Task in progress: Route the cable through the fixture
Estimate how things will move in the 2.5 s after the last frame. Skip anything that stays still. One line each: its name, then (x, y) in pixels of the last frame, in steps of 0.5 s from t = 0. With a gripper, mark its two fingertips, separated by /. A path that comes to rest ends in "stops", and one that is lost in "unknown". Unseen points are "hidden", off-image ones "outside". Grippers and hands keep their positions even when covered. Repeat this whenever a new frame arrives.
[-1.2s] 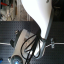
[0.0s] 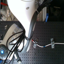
robot's right gripper: (16, 25)/(16, 24) (15, 28)/(15, 28) (14, 27)/(15, 26) (15, 26)/(15, 26) (15, 26)/(15, 25) (14, 25)/(14, 25)

